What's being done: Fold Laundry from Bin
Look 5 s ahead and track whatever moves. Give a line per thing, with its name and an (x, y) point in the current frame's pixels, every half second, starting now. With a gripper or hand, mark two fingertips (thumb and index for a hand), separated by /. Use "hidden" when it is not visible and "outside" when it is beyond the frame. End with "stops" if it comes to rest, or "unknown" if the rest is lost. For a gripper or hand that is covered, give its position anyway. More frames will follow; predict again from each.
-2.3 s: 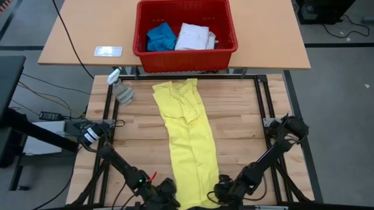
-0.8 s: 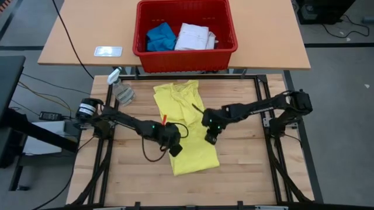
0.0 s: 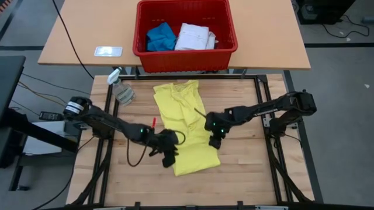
yellow shirt: (186, 128) (186, 127) (186, 127) (186, 127) (185, 126) (185, 126) (186, 134) (192, 149) (194, 147) (194, 144) (194, 142)
robot's left gripper: (178, 149)/(179, 153) (176, 146)/(178, 149) (172, 136)/(174, 139) (172, 153)/(174, 157) (179, 174)/(179, 181) (180, 168)/(181, 175) (177, 182)/(177, 183) (179, 200)/(179, 200) (177, 167)/(177, 167) (176, 152)/(176, 152) (176, 143)/(177, 144)
robot's right gripper: (210, 146)/(212, 142) (207, 140)/(209, 136) (205, 128)/(208, 124) (205, 148)/(206, 144) (213, 167)/(213, 160) (213, 169)/(211, 158) (214, 170)/(214, 169) (221, 197)/(221, 196) (217, 164)/(217, 163) (214, 152)/(214, 152) (214, 143)/(215, 140)

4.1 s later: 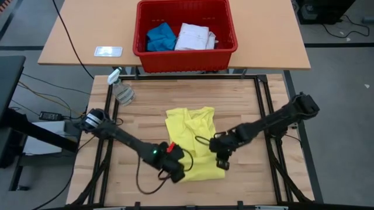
yellow shirt: (194, 145) (194, 144) (194, 142) (194, 141) (194, 140) (189, 139) (186, 137) (185, 137) (185, 137) (185, 138) (187, 143)
robot's left gripper: (177, 163)/(177, 163) (175, 149)/(175, 149) (175, 141)/(177, 144) (185, 153)/(188, 157) (180, 152)/(182, 155) (178, 149)/(181, 152) (171, 144)/(173, 147) (174, 149)/(176, 152) (182, 173)/(183, 178) (183, 165)/(185, 175) (181, 175)/(181, 176)
robot's right gripper: (218, 161)/(218, 160) (213, 149)/(213, 148) (211, 141)/(213, 138) (206, 149)/(207, 146) (202, 141)/(202, 141) (200, 135)/(200, 134) (205, 127)/(205, 127) (203, 134)/(203, 134) (216, 161)/(215, 158) (216, 160)/(213, 151) (217, 163)/(217, 162)

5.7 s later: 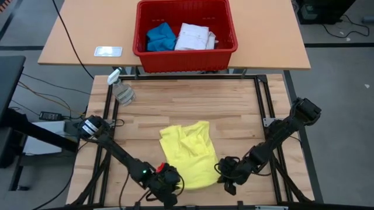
yellow shirt: (190, 155) (184, 149) (180, 138) (176, 130) (171, 128) (166, 128) (162, 128) (162, 128) (161, 128) (161, 131) (170, 141)
bystander's hand: outside outside outside outside outside outside outside outside (341, 37)/(335, 40) (353, 55)/(349, 58) outside
robot's left gripper: (179, 187)/(179, 188) (171, 160)/(172, 161) (168, 148)/(168, 148) (164, 136)/(164, 137) (154, 132)/(154, 133) (150, 133)/(150, 133) (143, 132)/(144, 132) (143, 135)/(149, 136) (152, 135)/(158, 137) (155, 149)/(161, 150) (168, 163)/(173, 166)
robot's right gripper: (218, 181)/(218, 181) (209, 159)/(209, 159) (199, 137)/(199, 137) (195, 125)/(195, 125) (186, 112)/(186, 112) (169, 109)/(170, 109) (165, 102)/(167, 99) (164, 123)/(165, 118) (162, 128)/(163, 123) (168, 127)/(169, 122) (185, 138)/(186, 135)

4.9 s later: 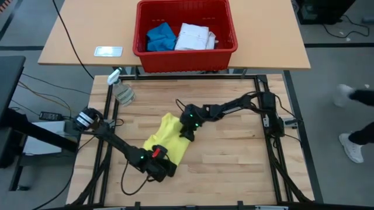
yellow shirt: (169, 141) (172, 142) (175, 143) (175, 144) (176, 144) (177, 143) (177, 143) (177, 143) (177, 144) (183, 150) (188, 151)
robot's left gripper: (167, 162)/(172, 164) (170, 153)/(175, 156) (163, 149)/(168, 153) (148, 149)/(151, 152) (158, 151)/(160, 154) (160, 149)/(163, 152) (160, 151)/(163, 153) (159, 152)/(162, 154) (159, 151)/(162, 154) (160, 154)/(162, 157) (163, 149)/(164, 152)
robot's right gripper: (182, 137)/(183, 133) (192, 136)/(192, 132) (185, 136)/(185, 132) (163, 132)/(165, 129) (173, 133)/(175, 130) (183, 129)/(185, 127) (178, 122)/(179, 120) (183, 132)/(184, 129) (195, 144)/(196, 142) (203, 156)/(204, 154) (209, 158)/(211, 157)

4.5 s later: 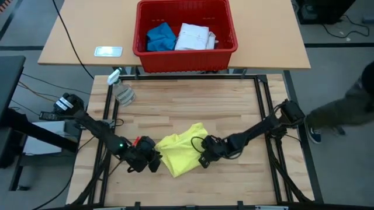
yellow shirt: (183, 150) (188, 151) (192, 153) (196, 155) (196, 154) (195, 150) (194, 149) (193, 149) stops
bystander's hand: outside outside outside outside (302, 6)/(298, 9) (313, 17)/(308, 20) (334, 30)/(328, 32) (352, 40)/(347, 42) outside outside outside
robot's left gripper: (160, 154)/(162, 157) (163, 149)/(164, 152) (165, 148)/(166, 151) (179, 153)/(180, 156) (177, 156)/(179, 158) (175, 157)/(177, 159) (176, 152)/(177, 155) (178, 148)/(179, 152) (177, 154)/(178, 158) (178, 159)/(177, 164) (177, 163)/(176, 168)
robot's right gripper: (203, 156)/(204, 154) (209, 158)/(211, 157) (205, 152)/(206, 150) (204, 140)/(206, 138) (213, 141)/(214, 139) (205, 125)/(206, 125) (193, 134)/(193, 134) (186, 142)/(186, 142) (181, 139)/(181, 139) (182, 143)/(182, 143) (183, 143)/(183, 143)

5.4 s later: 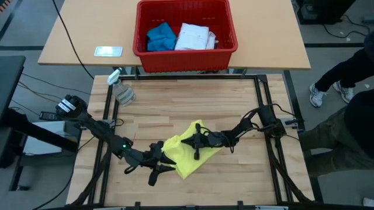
yellow shirt: (191, 149) (191, 149) (191, 149) (192, 149) (199, 148) (211, 149) (214, 151) (221, 153) (228, 156) (228, 155) (231, 150)
bystander's hand: outside outside outside outside outside (357, 60)/(352, 63) (358, 58)/(352, 61) outside outside (348, 54)/(341, 55) outside
robot's left gripper: (176, 165)/(176, 169) (173, 152)/(173, 156) (175, 142)/(176, 146) (178, 140)/(178, 141) (181, 140)/(182, 141) (179, 143)/(179, 143) (173, 153)/(174, 153) (170, 158)/(170, 159) (169, 157)/(169, 158) (169, 157)/(169, 157) (162, 165)/(163, 166)
robot's right gripper: (181, 141)/(182, 141) (183, 141)/(183, 141) (190, 134)/(190, 133) (205, 143)/(205, 143) (216, 146)/(216, 146) (231, 153)/(231, 153) (216, 145)/(216, 145) (213, 133)/(213, 133) (223, 140)/(223, 140) (216, 143)/(216, 143) (234, 133)/(235, 133)

